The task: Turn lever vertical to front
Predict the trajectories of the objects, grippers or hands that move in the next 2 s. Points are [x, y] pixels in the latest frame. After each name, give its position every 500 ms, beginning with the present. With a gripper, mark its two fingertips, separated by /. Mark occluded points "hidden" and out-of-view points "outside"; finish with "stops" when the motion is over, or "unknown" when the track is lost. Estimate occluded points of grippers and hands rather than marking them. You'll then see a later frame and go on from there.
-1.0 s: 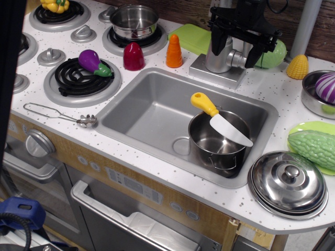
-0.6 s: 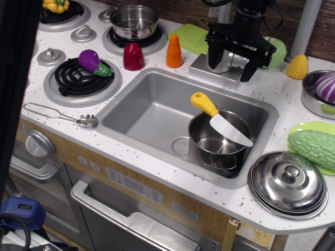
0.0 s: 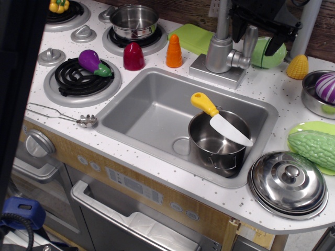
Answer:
gray faucet lever: [247, 48] [247, 48] [247, 48] [242, 59] [239, 69]
black gripper: [236, 42]/[268, 55] [241, 34]/[269, 47] [243, 38]/[260, 45] [232, 59]/[250, 66] [228, 73]/[245, 79]

